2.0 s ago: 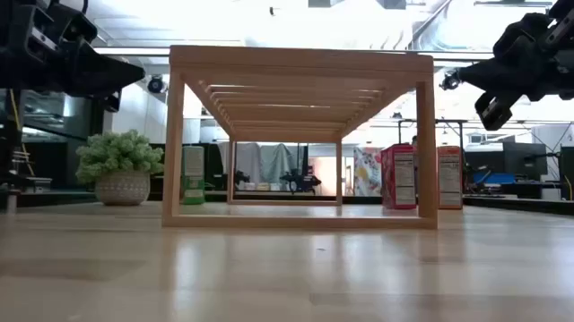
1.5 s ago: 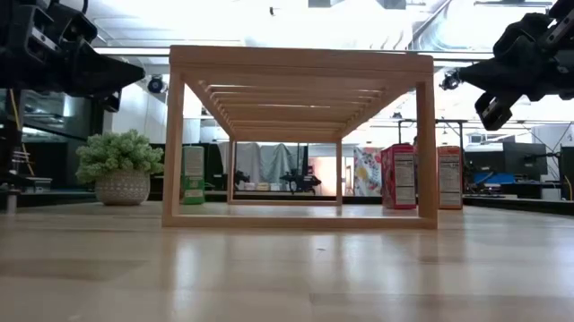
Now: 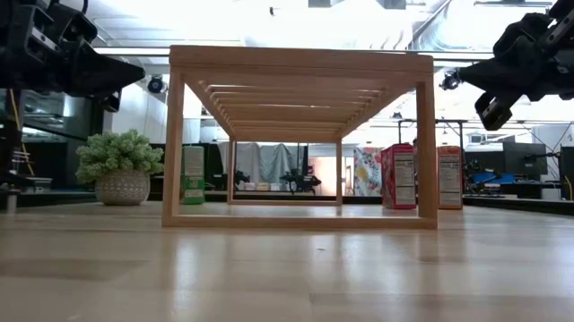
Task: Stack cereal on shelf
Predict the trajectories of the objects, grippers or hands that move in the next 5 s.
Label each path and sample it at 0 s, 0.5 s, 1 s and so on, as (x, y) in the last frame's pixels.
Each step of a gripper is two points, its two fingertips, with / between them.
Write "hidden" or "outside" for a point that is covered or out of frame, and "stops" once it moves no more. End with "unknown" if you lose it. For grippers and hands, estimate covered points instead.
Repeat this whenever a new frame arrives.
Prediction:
orange cereal box: (448, 178) (448, 178) (448, 178) (448, 178) (448, 178) (448, 178) (448, 178) (449, 178) (444, 157) (410, 56) (358, 49)
robot's right gripper: (462, 74)/(462, 74) (462, 74)/(462, 74) (445, 49)/(445, 49) (443, 39)/(443, 43) (423, 101)/(450, 104) (429, 147)/(458, 143) (427, 168)/(457, 168) (428, 171)/(455, 171) (438, 165)/(452, 165) (393, 57)/(403, 62) (344, 49)/(354, 53)

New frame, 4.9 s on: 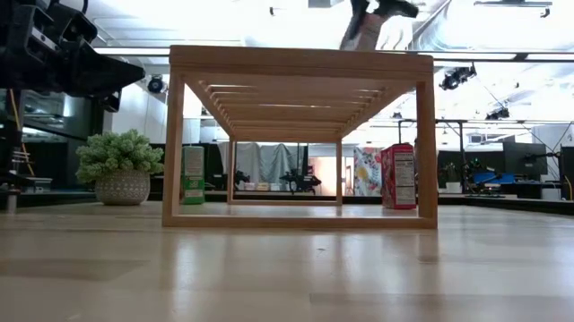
orange cereal box: (361, 45) (348, 68) hidden hidden hidden hidden hidden hidden hidden hidden hidden
robot's right gripper: (351, 42)/(361, 46) (336, 72)/(348, 75) (330, 74)/(349, 78) (327, 72)/(346, 77) (326, 69)/(344, 74) (346, 46)/(362, 50) (378, 84)/(379, 84) (359, 104)/(359, 104) (352, 104)/(352, 104) (349, 102)/(349, 102) (386, 95)/(386, 95)

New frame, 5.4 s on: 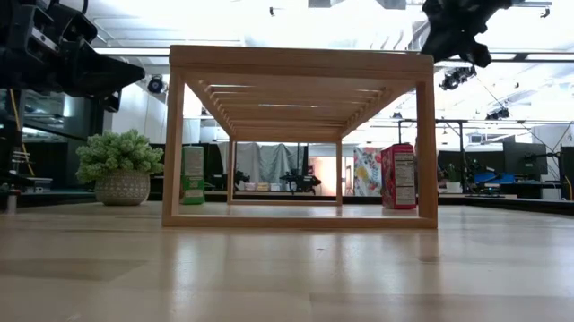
robot's right gripper: (416, 69)/(416, 69) (478, 36)/(495, 64) outside outside outside outside outside outside outside outside (319, 19)/(330, 26)

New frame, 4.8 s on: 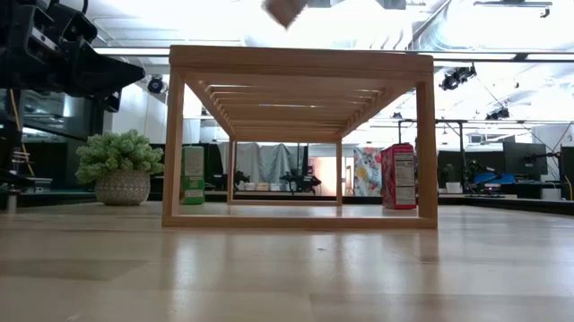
orange-brown cereal box: (288, 3) (319, 46) (322, 57) (323, 60) (323, 62) (321, 64) (321, 64) (321, 64) (321, 64) (321, 64) hidden
robot's right gripper: outside (316, 50)/(327, 54) (316, 64)/(327, 67) (315, 66)/(326, 68) (308, 64)/(328, 69) (301, 58)/(322, 64) (304, 26)/(324, 34) (343, 59)/(345, 60) (317, 59)/(317, 59) (309, 77)/(309, 77) (312, 76)/(312, 76)

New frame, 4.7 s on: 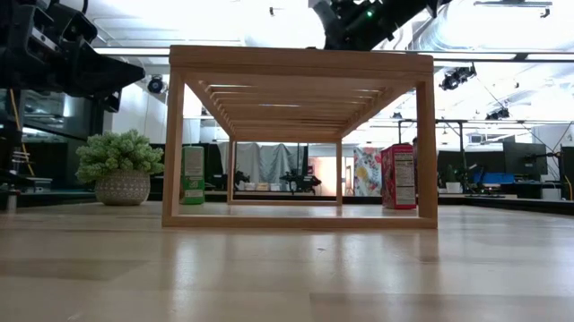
robot's left gripper: (143, 75)/(143, 75) (143, 75)/(143, 75) (143, 75)/(143, 75) (143, 75)/(143, 75) (143, 75)/(143, 75) (143, 75)/(143, 75) (146, 21)/(146, 21) (180, 56)/(190, 44) (190, 116)/(210, 107) (180, 138)/(203, 132) (174, 145)/(198, 139)
robot's right gripper: (310, 76)/(310, 76) (313, 77)/(313, 77) (311, 71)/(311, 71) (300, 36)/(300, 36) (370, 9)/(370, 9) (416, 38)/(416, 38) (400, 30)/(400, 30) (392, 28)/(392, 28) (393, 30)/(393, 30) (393, 30)/(393, 30) (391, 36)/(391, 36)

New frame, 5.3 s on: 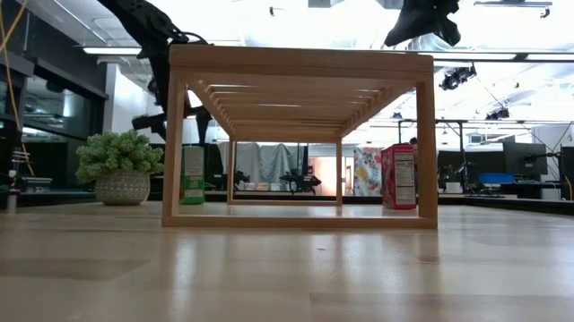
green cereal box: (192, 175) (194, 172) (196, 169) (217, 78) (271, 1) (319, 13) (331, 29) (328, 36) (321, 41) stops
robot's left gripper: (177, 153)/(201, 147) (176, 164)/(200, 159) (185, 157)/(199, 154) (200, 65)/(210, 59) outside (313, 8)/outside (325, 40)/(330, 35) (328, 42)/(335, 35) (330, 14)/(338, 2) (279, 30)/(280, 29) (285, 71)/(285, 71)
robot's right gripper: (386, 45)/(386, 45) (383, 46)/(383, 46) (381, 43)/(381, 43) (381, 44)/(381, 44) (378, 28)/(378, 28) outside outside outside outside outside (368, 3)/(368, 3)

